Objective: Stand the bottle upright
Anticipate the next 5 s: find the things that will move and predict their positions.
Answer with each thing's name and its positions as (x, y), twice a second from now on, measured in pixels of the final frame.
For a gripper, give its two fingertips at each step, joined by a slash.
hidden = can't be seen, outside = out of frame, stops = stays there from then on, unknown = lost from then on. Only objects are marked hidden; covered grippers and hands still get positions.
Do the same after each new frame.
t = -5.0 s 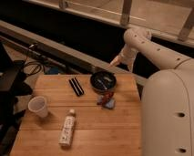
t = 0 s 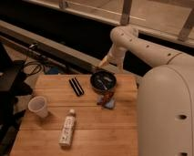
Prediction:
robot's right gripper: (102, 69)/(121, 73) (86, 73)/(106, 76) (82, 77)/(102, 79) (76, 80)/(97, 81) (71, 84)/(92, 85) (69, 87)/(89, 88) (66, 92)/(87, 92) (62, 96)/(83, 96) (60, 100)/(82, 100) (59, 104)/(80, 103) (59, 109)/(80, 107)

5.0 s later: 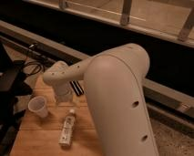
plastic bottle with white label: (68, 129) (68, 127) (68, 126) (68, 124) (68, 122) (68, 120) (68, 118) (68, 116) (68, 115) (68, 113) (65, 108)
robot's right gripper: (59, 109)/(80, 107) (59, 113)/(80, 112) (58, 116)/(79, 115) (58, 118)/(78, 117) (63, 118)/(83, 118) (65, 119)/(84, 120) (70, 119)/(78, 119) (70, 115)/(77, 115) (70, 110)/(78, 110) (71, 102)/(73, 102) (67, 95)/(69, 95)

